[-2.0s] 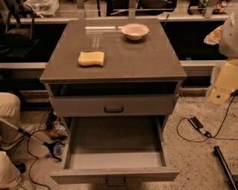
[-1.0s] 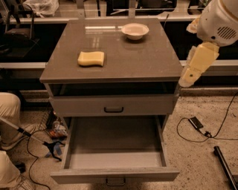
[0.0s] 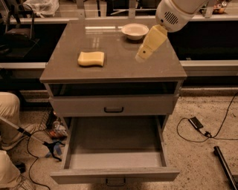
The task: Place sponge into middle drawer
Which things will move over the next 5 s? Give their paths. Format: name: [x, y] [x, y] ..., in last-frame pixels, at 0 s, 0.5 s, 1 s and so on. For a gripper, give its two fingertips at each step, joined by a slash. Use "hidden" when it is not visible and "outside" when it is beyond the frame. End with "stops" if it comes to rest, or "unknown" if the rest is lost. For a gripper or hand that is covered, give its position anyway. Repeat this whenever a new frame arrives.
robot gripper: [139, 60]/[141, 52] [126, 62]/[129, 53] [114, 63]/[117, 54] [102, 62]/[105, 54] [90, 62]/[94, 54] [82, 62]/[86, 54] [76, 63]/[81, 55] [76, 66]/[80, 57] [78, 68]/[83, 59] [83, 67]/[85, 59] [86, 62]/[87, 56]

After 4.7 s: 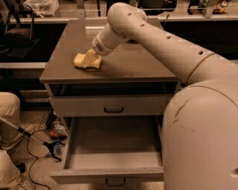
yellow sponge: [87, 62] [89, 58] [96, 57] [113, 73] [119, 80] [124, 84] [137, 93] [145, 111] [144, 123] [139, 130] [130, 134]
robot gripper: [84, 66]/[86, 59] [86, 60]/[88, 55] [93, 58]/[94, 53] [110, 74]/[110, 70] [116, 81]/[116, 76] [121, 85]/[120, 80] [133, 94]/[132, 88] [142, 110]/[140, 105] [141, 122]/[139, 118] [136, 129]/[134, 125] [127, 134]/[126, 130]

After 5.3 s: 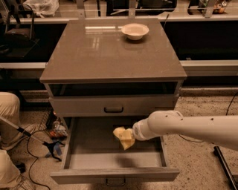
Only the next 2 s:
yellow sponge: [124, 138] [113, 142] [106, 146] [111, 147] [116, 150]
robot gripper: [120, 137]/[120, 134] [110, 141]/[110, 138] [103, 145]/[103, 141] [105, 146]/[105, 140] [105, 146]/[106, 139]

